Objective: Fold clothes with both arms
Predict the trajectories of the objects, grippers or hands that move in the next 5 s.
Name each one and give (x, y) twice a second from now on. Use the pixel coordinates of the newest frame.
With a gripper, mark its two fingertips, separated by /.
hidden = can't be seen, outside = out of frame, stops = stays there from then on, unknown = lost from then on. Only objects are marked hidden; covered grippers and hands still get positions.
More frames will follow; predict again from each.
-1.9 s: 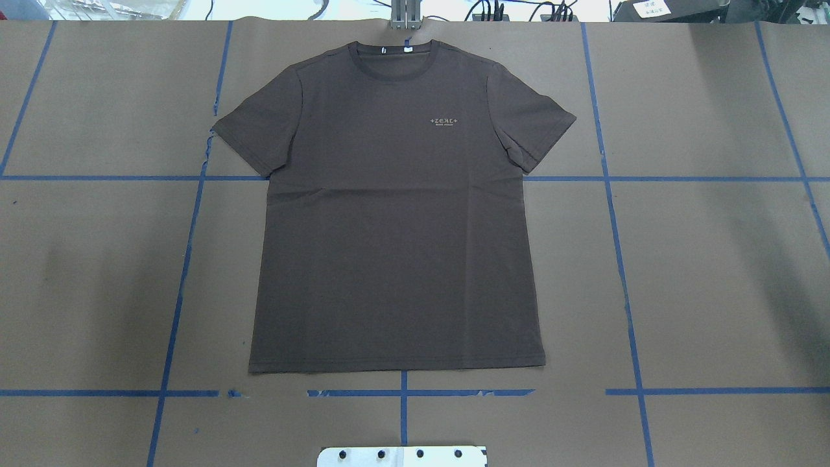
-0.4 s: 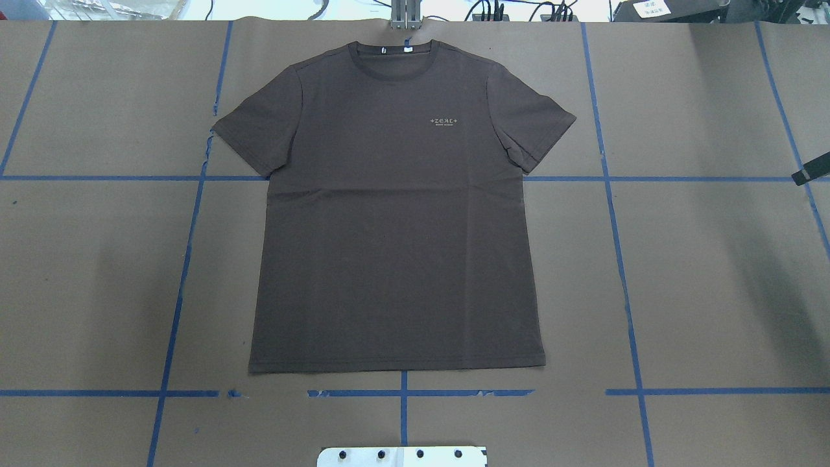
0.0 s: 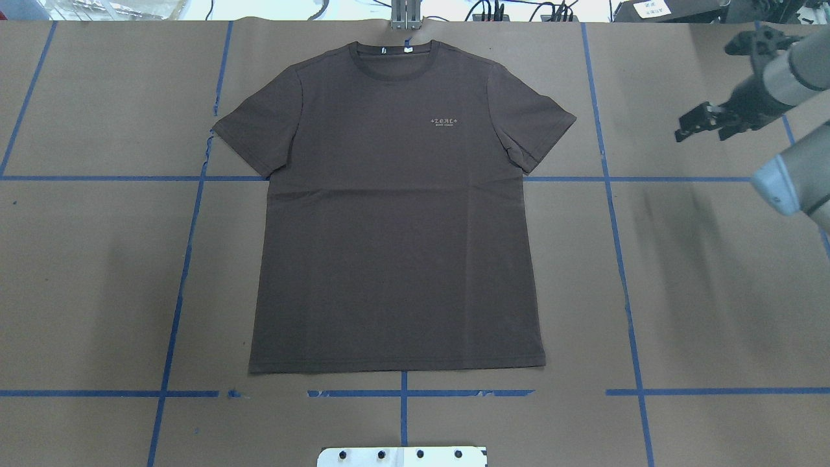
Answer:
robot's left gripper: outside outside outside outside outside outside outside outside outside outside (14, 103)/(51, 106)
robot's right gripper: (681, 140)/(722, 138) (582, 104)/(619, 112) (558, 104)/(589, 116) (558, 111)/(585, 121) (559, 113)/(581, 122) (564, 118)/(575, 122) (560, 115)/(561, 115) (494, 111)/(495, 112) (467, 103)/(467, 103) (433, 94)/(453, 101) (425, 92)/(465, 112)

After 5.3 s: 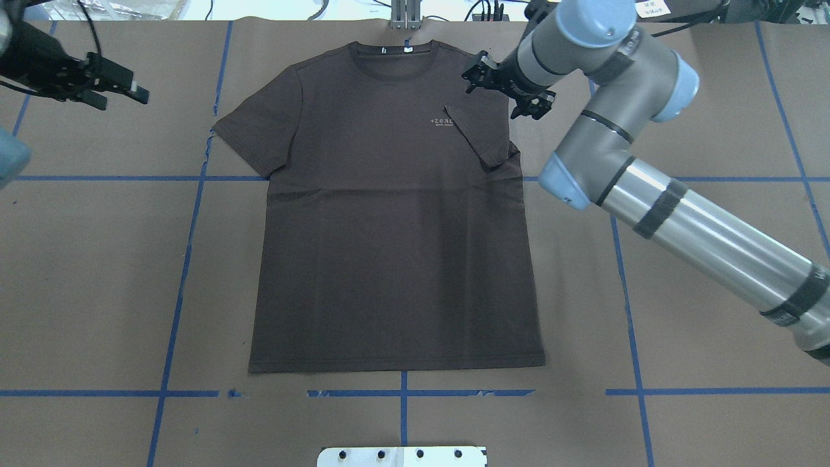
robot's left gripper: (110, 105)/(150, 100) (184, 108)/(226, 101) (201, 112)/(236, 109) (211, 125)/(240, 123) (209, 125)/(235, 123) (211, 124)/(232, 123) (223, 123)/(224, 123) (223, 120)/(224, 120) (214, 116)/(230, 115) stops
robot's right gripper: (473, 92)/(513, 115) (547, 84)/(587, 111) (571, 87)/(612, 114) (569, 92)/(610, 118) stops

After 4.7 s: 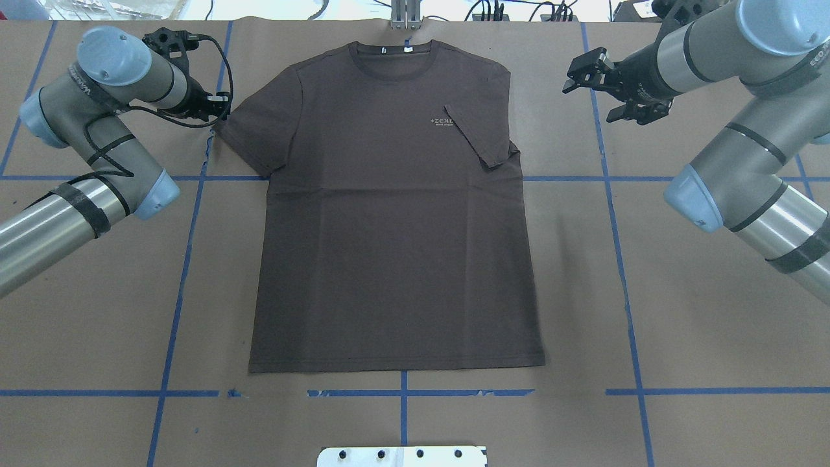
robot's left gripper: (208, 118)/(225, 116) (210, 119)/(227, 118) (211, 121)/(228, 120) (215, 126)/(229, 125) (230, 124)/(232, 124) (279, 115)/(280, 115) (334, 125)/(335, 124) (343, 120)/(345, 119) (321, 128)/(344, 121) (298, 158)/(325, 150) (285, 183)/(313, 175)
robot's right gripper: (566, 91)/(607, 117) (566, 91)/(607, 118) (567, 92)/(607, 118) (568, 94)/(608, 120) (569, 94)/(609, 120) (569, 95)/(609, 121) (567, 97)/(607, 123) (563, 100)/(603, 126) (537, 145)/(579, 168) (499, 255)/(544, 278) (498, 322)/(539, 347)

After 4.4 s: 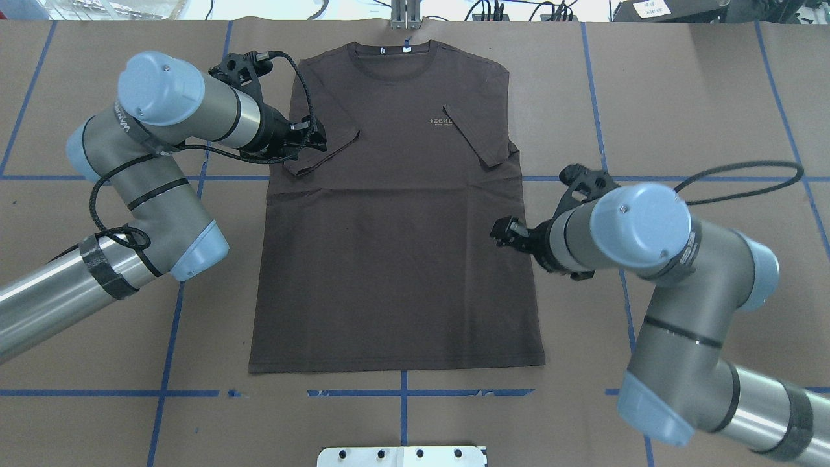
robot's left gripper: (298, 154)/(325, 146) (287, 182)/(315, 174) (279, 188)/(308, 180) (277, 189)/(307, 181) (277, 189)/(307, 181) (281, 237)/(313, 225) (247, 337)/(280, 324) (244, 371)/(277, 358) (247, 371)/(271, 361) (262, 366)/(263, 366) (256, 379)/(261, 378)
robot's right gripper: (503, 242)/(549, 265) (496, 318)/(536, 343) (516, 338)/(556, 363) (525, 354)/(558, 375) (539, 364)/(540, 365) (534, 362)/(535, 363) (536, 361)/(537, 362) (540, 362)/(541, 362) stops

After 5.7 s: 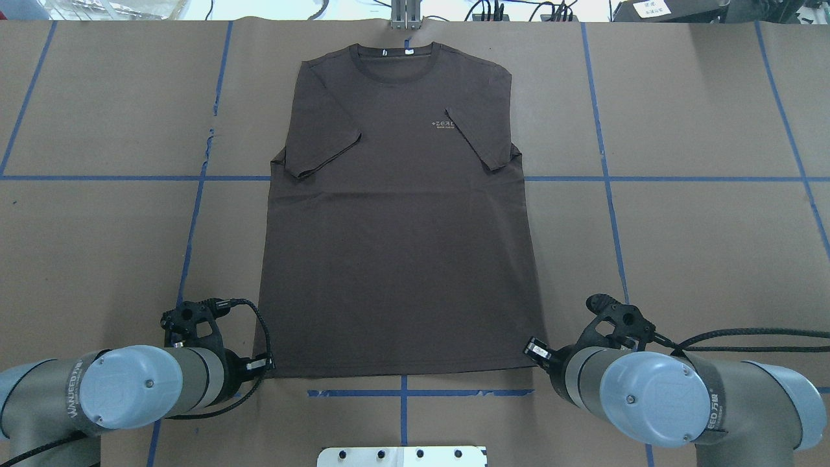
dark brown T-shirt: (401, 218) (401, 218) (401, 218) (401, 218) (401, 218) (401, 221) (403, 229) (417, 252) (418, 220) (417, 185) (416, 170)
robot's left gripper: (246, 373)/(265, 367) (250, 372)/(269, 367) (258, 370)/(262, 369) (257, 370)/(259, 370) (247, 374)/(269, 368) (258, 372)/(261, 371) (267, 379)/(267, 378) (267, 382)/(268, 382) (303, 265)/(304, 265) (303, 154)/(304, 154) (302, 104)/(302, 104)
robot's right gripper: (547, 364)/(548, 365) (547, 364)/(548, 365) (547, 364)/(548, 365) (547, 364)/(547, 365) (546, 364)/(547, 365) (546, 364)/(547, 364) (547, 379)/(547, 380) (565, 402)/(566, 403) (542, 285)/(543, 286) (541, 178)/(542, 178) (543, 123)/(544, 123)

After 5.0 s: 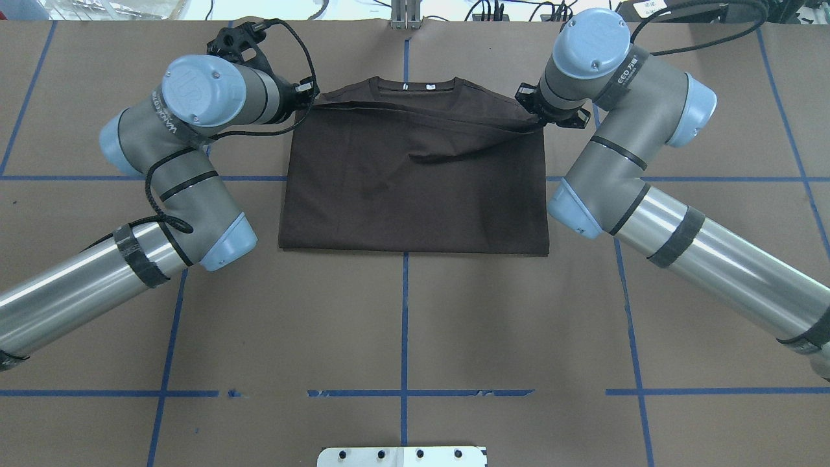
dark brown T-shirt: (416, 170) (416, 165) (416, 165) (416, 165) (416, 165) (416, 165) (426, 177) (443, 198) (464, 260) (484, 322) (484, 322)
robot's left gripper: (302, 103)/(303, 103) (296, 92)/(298, 91) (276, 100)/(295, 93) (265, 105)/(284, 98) (264, 107)/(284, 99) (264, 108)/(284, 100) (260, 109)/(280, 101) (257, 110)/(277, 101) (271, 136)/(292, 126) (312, 193)/(334, 176) (324, 255)/(345, 240)
robot's right gripper: (543, 122)/(544, 122) (540, 104)/(542, 105) (523, 109)/(539, 116) (523, 181)/(551, 197) (535, 214)/(563, 230) (531, 227)/(558, 241) (540, 236)/(542, 237) (550, 282)/(551, 282) (545, 457)/(547, 457) (523, 423)/(565, 441) (508, 355)/(560, 383)

